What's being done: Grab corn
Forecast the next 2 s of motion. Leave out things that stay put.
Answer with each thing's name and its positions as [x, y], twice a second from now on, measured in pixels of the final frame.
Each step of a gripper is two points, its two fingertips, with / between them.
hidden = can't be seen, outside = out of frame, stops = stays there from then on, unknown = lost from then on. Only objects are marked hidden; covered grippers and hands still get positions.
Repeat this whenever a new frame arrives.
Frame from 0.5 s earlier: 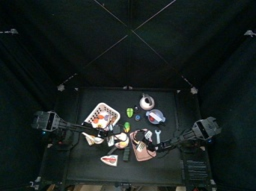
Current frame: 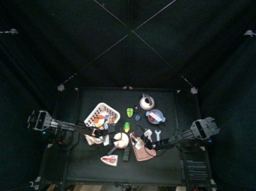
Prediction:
robot's right gripper: [129, 136]/[136, 129] [124, 127]/[132, 124] [121, 127]/[129, 125] [123, 127]/[130, 125] [123, 128]/[130, 125]

